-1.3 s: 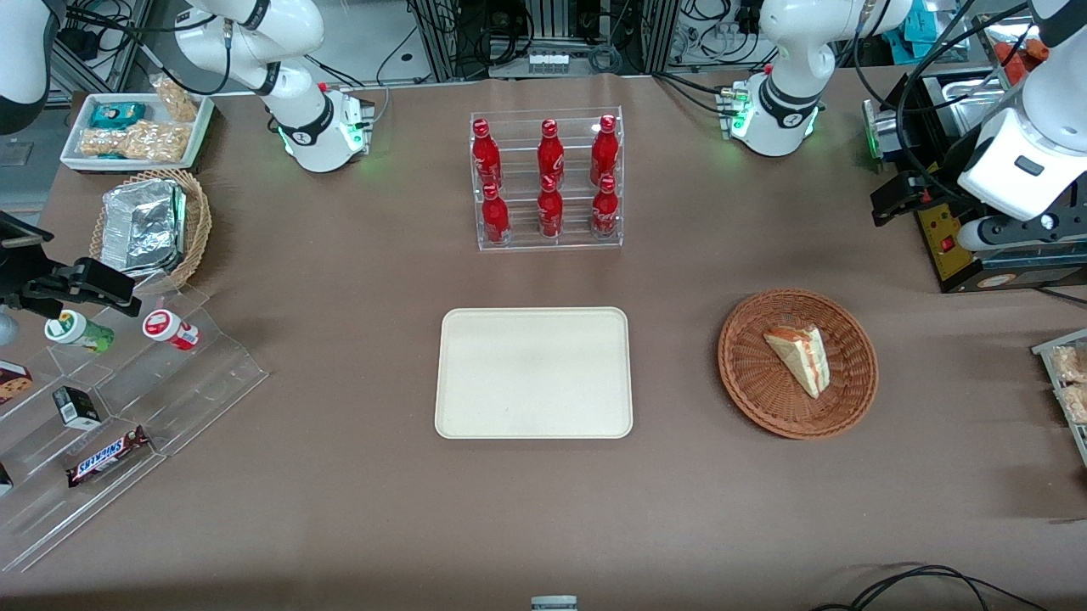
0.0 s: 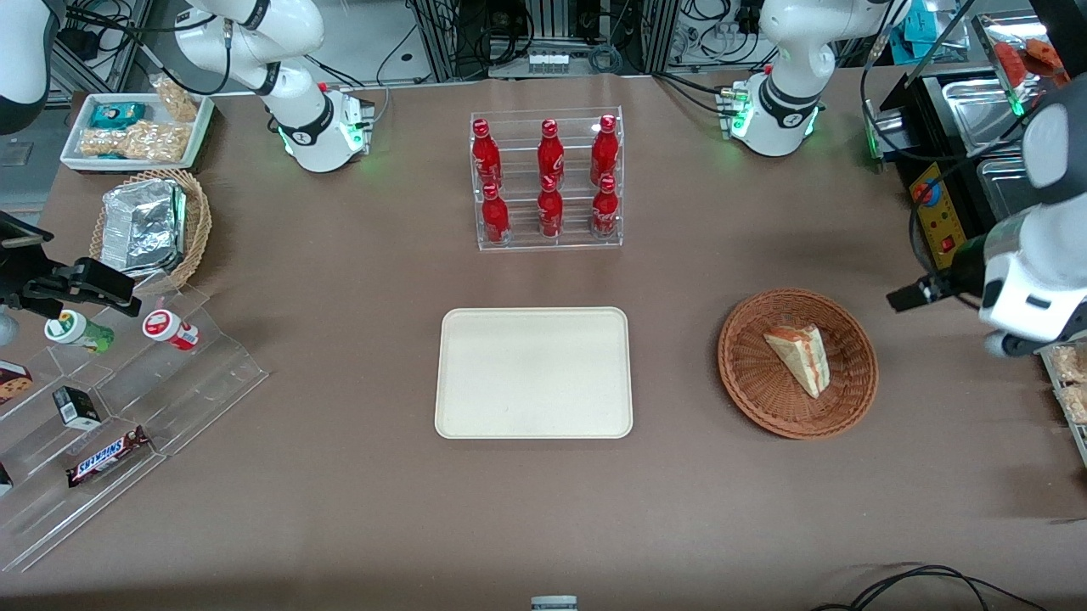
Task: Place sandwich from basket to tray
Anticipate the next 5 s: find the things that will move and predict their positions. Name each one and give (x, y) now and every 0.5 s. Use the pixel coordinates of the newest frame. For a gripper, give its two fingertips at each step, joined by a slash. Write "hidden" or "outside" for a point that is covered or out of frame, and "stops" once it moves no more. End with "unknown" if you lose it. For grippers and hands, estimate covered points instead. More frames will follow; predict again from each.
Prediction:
triangular sandwich: (800, 358) (800, 358) (800, 358) (800, 358) (807, 363) (786, 366) (683, 358) (610, 360) (548, 362) (542, 365) (540, 367)
gripper: (893, 301)/(949, 276) (840, 359)/(880, 329) (800, 370)/(833, 340) (788, 360)/(820, 331) (792, 353)/(808, 339) (796, 352)/(804, 346) (671, 327)/(679, 325) (571, 332)/(578, 332) (545, 339)/(552, 338) (534, 347)/(550, 345) (531, 341)/(570, 330)

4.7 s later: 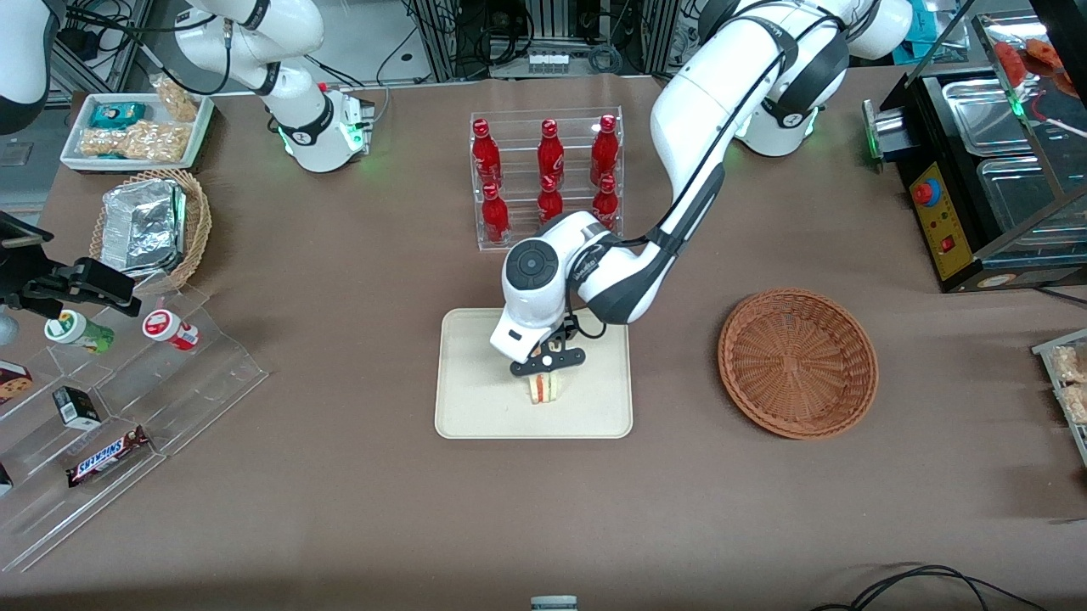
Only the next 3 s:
gripper: (528, 350)/(554, 345) (551, 334)/(601, 316) (722, 281)/(783, 259) (901, 246)/(969, 230) (910, 236)/(976, 220) (931, 198)/(1003, 188) (940, 194)/(1015, 186)

